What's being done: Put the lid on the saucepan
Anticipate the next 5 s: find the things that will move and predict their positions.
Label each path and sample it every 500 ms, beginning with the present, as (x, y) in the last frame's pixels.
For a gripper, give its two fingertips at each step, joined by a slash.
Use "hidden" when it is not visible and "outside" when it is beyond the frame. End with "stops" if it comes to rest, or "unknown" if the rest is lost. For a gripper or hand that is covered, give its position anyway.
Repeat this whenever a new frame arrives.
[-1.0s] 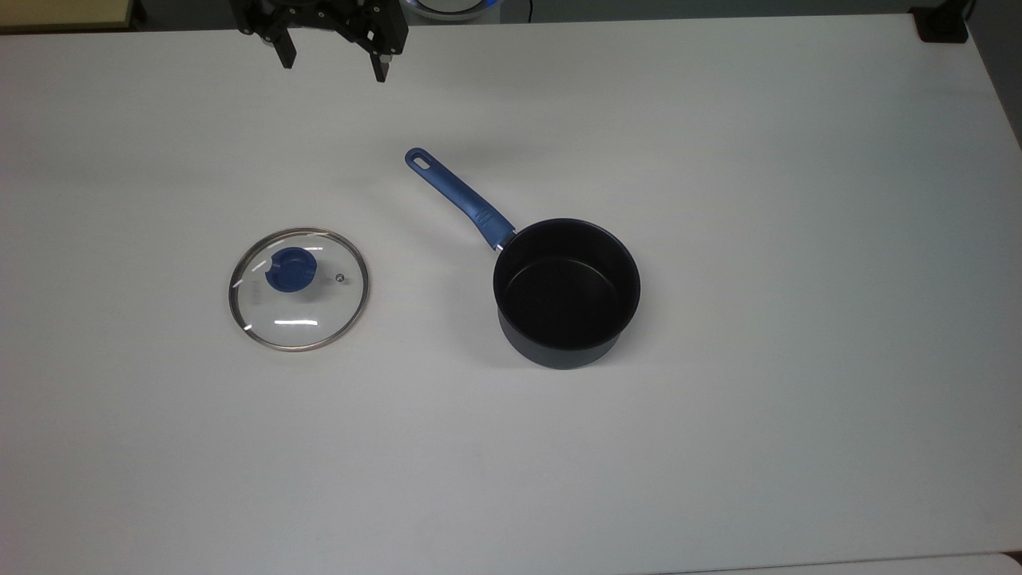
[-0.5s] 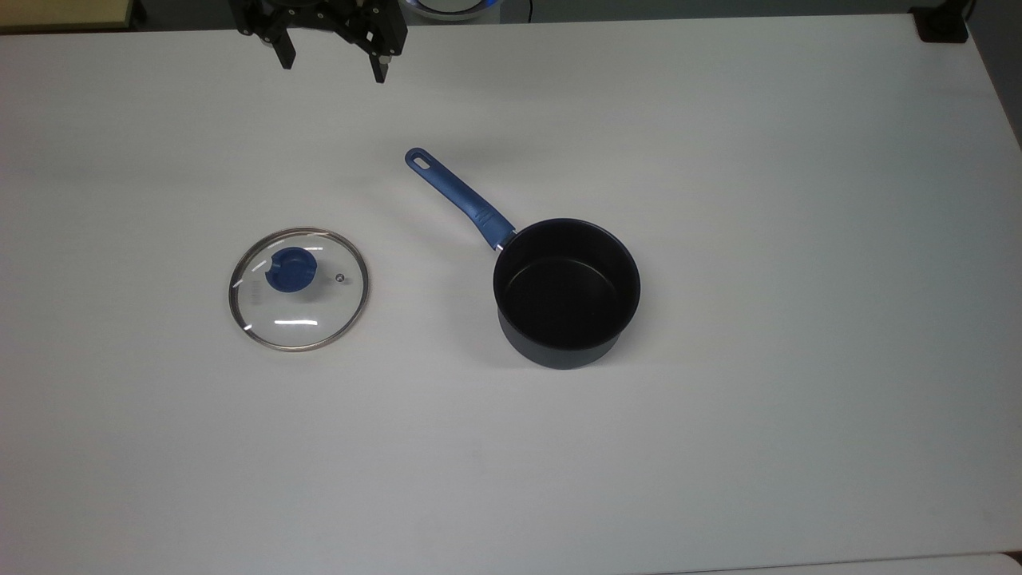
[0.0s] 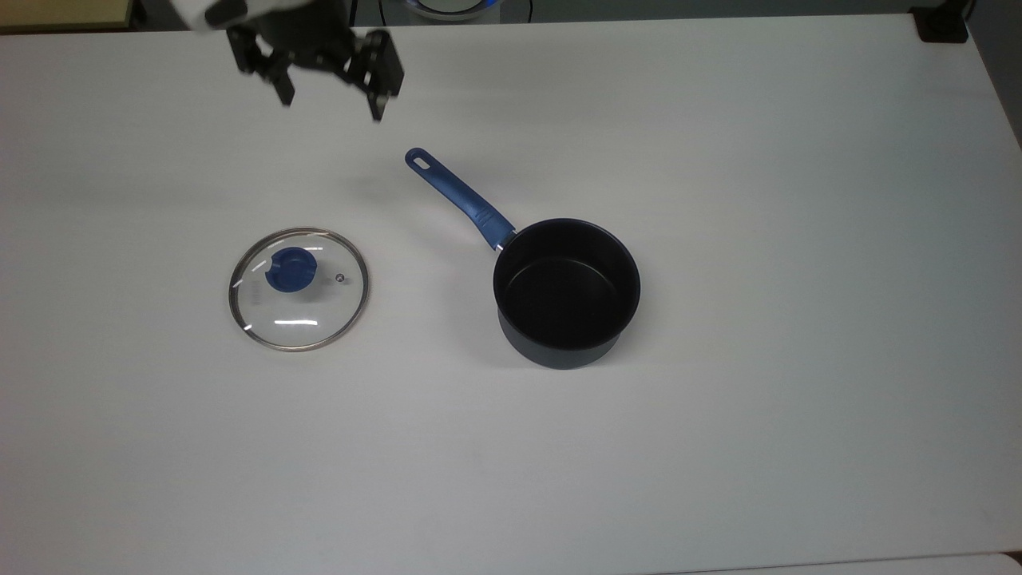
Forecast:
glass lid with blue knob: (299, 287) (299, 287) (299, 287) (299, 287) (291, 286) (309, 256) (404, 248) (512, 250) (555, 264) (559, 271) (564, 271)
black two-finger gripper: (286, 104)/(377, 120) (243, 202)/(320, 225) (238, 259)/(312, 280) (246, 273)/(313, 291) (255, 279)/(305, 291) (271, 248)/(325, 259) (369, 239)/(426, 249) (484, 241)/(542, 248) (529, 253)/(587, 259) (535, 262)/(592, 268) (540, 263)/(598, 270)

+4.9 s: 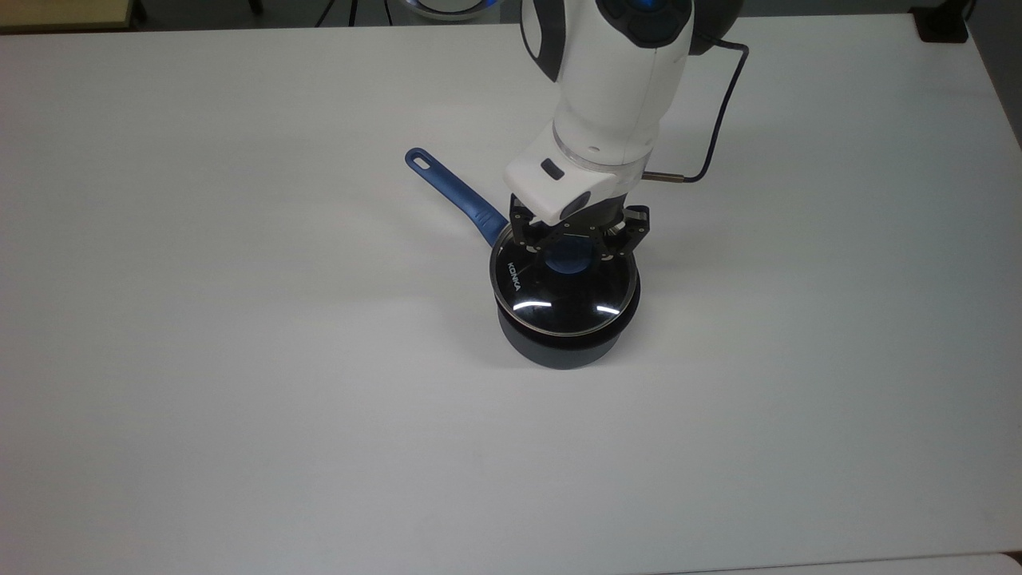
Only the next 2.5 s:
black two-finger gripper: (540, 262)/(597, 268) (542, 268)/(602, 274) (536, 270)/(610, 278) (513, 220)/(605, 232) (448, 123)/(542, 137) (363, 88)/(455, 104)

